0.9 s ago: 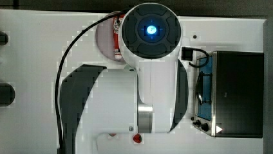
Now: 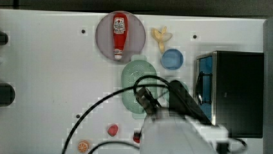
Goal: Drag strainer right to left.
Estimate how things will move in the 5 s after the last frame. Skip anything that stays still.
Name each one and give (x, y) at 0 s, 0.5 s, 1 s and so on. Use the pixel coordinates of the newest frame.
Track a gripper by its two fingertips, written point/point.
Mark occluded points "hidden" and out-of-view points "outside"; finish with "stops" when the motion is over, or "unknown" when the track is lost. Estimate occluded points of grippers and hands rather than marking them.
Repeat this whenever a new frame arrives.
green oval strainer: (139, 87) (139, 87) (139, 87) (140, 90) (139, 89) (132, 90) (120, 90) (103, 92) (89, 90) (75, 89) (65, 91)
gripper: (167, 123)/(147, 97) (153, 112)/(142, 93) (144, 100)/(139, 81) (144, 108)/(141, 91) (135, 103)/(133, 87) (123, 105)/(121, 88) (108, 104)/(108, 86) (93, 105)/(93, 88) (78, 103)/(77, 86) (62, 101)/(62, 84) (57, 104)/(57, 87)

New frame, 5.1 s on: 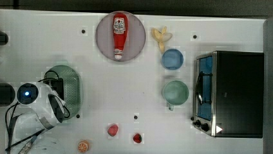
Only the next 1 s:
gripper: (56, 104)/(56, 87) (49, 103)/(48, 85) (63, 101)/(58, 83)

